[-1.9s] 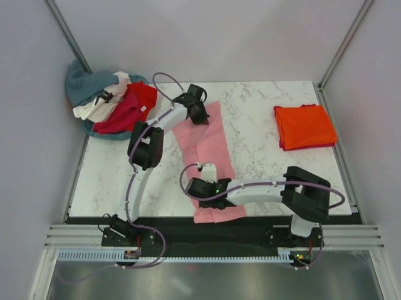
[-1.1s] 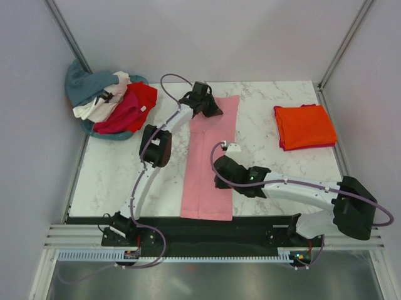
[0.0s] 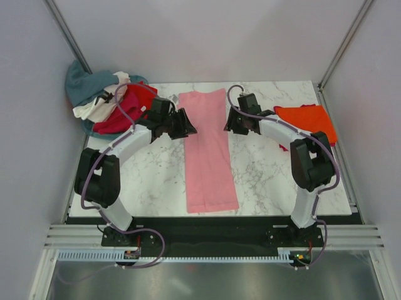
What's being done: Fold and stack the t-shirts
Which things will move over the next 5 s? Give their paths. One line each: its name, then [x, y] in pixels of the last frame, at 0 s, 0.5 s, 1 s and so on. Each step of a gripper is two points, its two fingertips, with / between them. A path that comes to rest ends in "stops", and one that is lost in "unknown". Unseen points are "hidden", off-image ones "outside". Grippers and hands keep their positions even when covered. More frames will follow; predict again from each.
pink t-shirt: [209, 150] [209, 150] [209, 149] [212, 144] [214, 141] [214, 141] [214, 141] [213, 144] [213, 142] [213, 140] [212, 131]
robot's left gripper: [188, 134]/[196, 131] [181, 138]/[189, 134] [182, 130]/[187, 128] [188, 118]/[190, 116] [186, 124]/[191, 121] [183, 164]/[188, 161] [185, 191]/[190, 189] [188, 197]/[193, 195] [190, 202]/[195, 200] [193, 202]/[193, 202] [192, 158]/[192, 158]
robot's right gripper: [225, 129]/[234, 132] [225, 120]/[231, 122] [225, 120]/[226, 120] [232, 113]/[232, 113] [231, 115]/[236, 119] [242, 164]/[249, 167] [239, 189]/[243, 190] [238, 199]/[238, 199] [238, 200]/[238, 200] [238, 197]/[238, 197] [233, 152]/[233, 152]

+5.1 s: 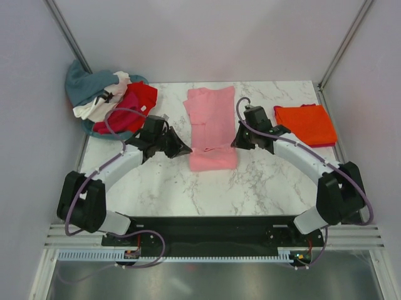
robot's left gripper: [191, 151]/[191, 151] [189, 131]/[189, 131] [190, 128]/[190, 128] [191, 127]/[191, 127] [187, 128]/[193, 123] [189, 149]/[194, 146] [189, 151]/[193, 149] [190, 152]/[192, 151] [190, 154]/[190, 154] [189, 161]/[189, 161] [186, 166]/[190, 164]
robot's right gripper: [232, 145]/[232, 145] [230, 130]/[230, 130] [233, 126]/[233, 126] [232, 127]/[232, 127] [230, 122]/[240, 126] [232, 144]/[240, 147] [231, 146]/[237, 147] [232, 148]/[232, 148] [234, 149]/[234, 149] [236, 159]/[236, 159] [234, 165]/[239, 166]

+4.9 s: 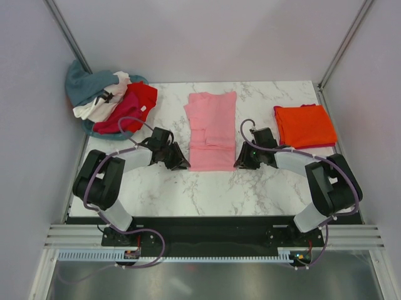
pink t-shirt: [212, 131] [212, 131] [212, 131] [212, 131] [211, 127] [211, 116] [210, 133] [212, 149] [213, 144] [214, 143] [213, 140]
robot's left gripper: [187, 167]/[190, 165] [188, 168]/[192, 166] [190, 170]/[193, 168] [192, 169]/[192, 169] [191, 167]/[191, 167] [190, 134]/[190, 134] [186, 172]/[186, 172] [188, 185]/[188, 185] [194, 166]/[194, 166] [193, 151]/[193, 151] [192, 136]/[192, 136]
robot's right gripper: [234, 166]/[239, 167] [232, 168]/[236, 169] [233, 168]/[235, 169] [234, 169]/[234, 169] [234, 166]/[234, 166] [232, 131]/[232, 131] [240, 168]/[240, 168] [245, 177]/[245, 177] [245, 157]/[245, 157] [245, 142]/[245, 142] [241, 128]/[241, 128]

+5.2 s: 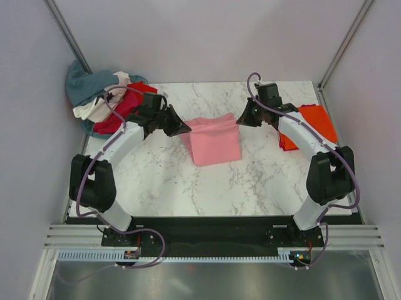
pink t-shirt: [213, 139] [213, 141] [214, 148] [217, 162] [217, 169] [217, 169] [217, 169] [217, 169] [211, 159] stops
robot's left gripper: [190, 130]/[190, 130] [191, 136]/[191, 136] [198, 180]/[198, 180] [200, 202]/[202, 202] [194, 190]/[205, 186] [190, 161]/[194, 159] [194, 151]/[194, 150] [196, 147]/[196, 147] [191, 131]/[191, 131] [188, 147]/[193, 144] [186, 161]/[191, 159]
robot's right gripper: [239, 122]/[239, 122] [239, 126]/[239, 126] [249, 166]/[249, 166] [250, 182]/[263, 188] [251, 177]/[262, 181] [247, 157]/[253, 158] [235, 147]/[235, 147] [231, 145]/[231, 145] [226, 136]/[230, 137] [227, 148]/[235, 149] [228, 157]/[234, 158]

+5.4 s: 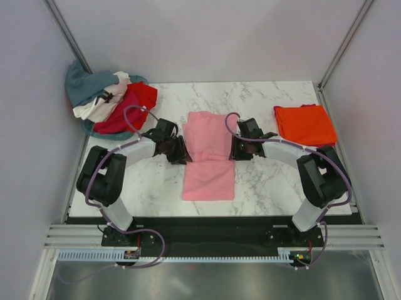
robot's left gripper: [187, 163]/[192, 161] [187, 164]/[191, 162] [185, 164]/[191, 162] [188, 163]/[188, 163] [186, 159]/[186, 159] [185, 155]/[185, 155] [186, 147]/[186, 147] [188, 143]/[188, 143] [183, 150]/[190, 147] [179, 176]/[185, 175] [184, 189]/[188, 188]
robot's right gripper: [230, 159]/[236, 159] [230, 160]/[234, 160] [232, 160]/[232, 160] [232, 160]/[232, 160] [232, 156]/[232, 156] [232, 152]/[232, 152] [232, 146]/[232, 146] [233, 146]/[233, 146] [231, 155]/[240, 155] [230, 184]/[234, 184] [231, 188]/[231, 188]

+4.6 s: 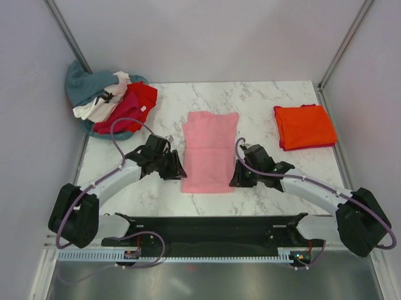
pink t-shirt: [210, 152] [210, 153] [210, 153] [210, 153] [211, 153] [212, 147] [214, 139] [213, 136] [213, 134] stops
robot's left gripper: [181, 177]/[186, 176] [184, 190]/[188, 189] [181, 188]/[188, 186] [180, 193]/[187, 191] [185, 191]/[185, 191] [188, 180]/[188, 180] [194, 147]/[194, 147] [193, 127]/[193, 127] [192, 116]/[192, 116] [185, 116]/[198, 108] [184, 120]/[196, 114]
robot's right gripper: [230, 185]/[233, 185] [232, 189]/[232, 189] [230, 190]/[238, 190] [229, 190]/[232, 190] [233, 191]/[233, 191] [235, 174]/[235, 174] [240, 142]/[240, 142] [236, 124]/[236, 124] [232, 115]/[232, 115] [229, 111]/[240, 115] [229, 115]/[238, 118]

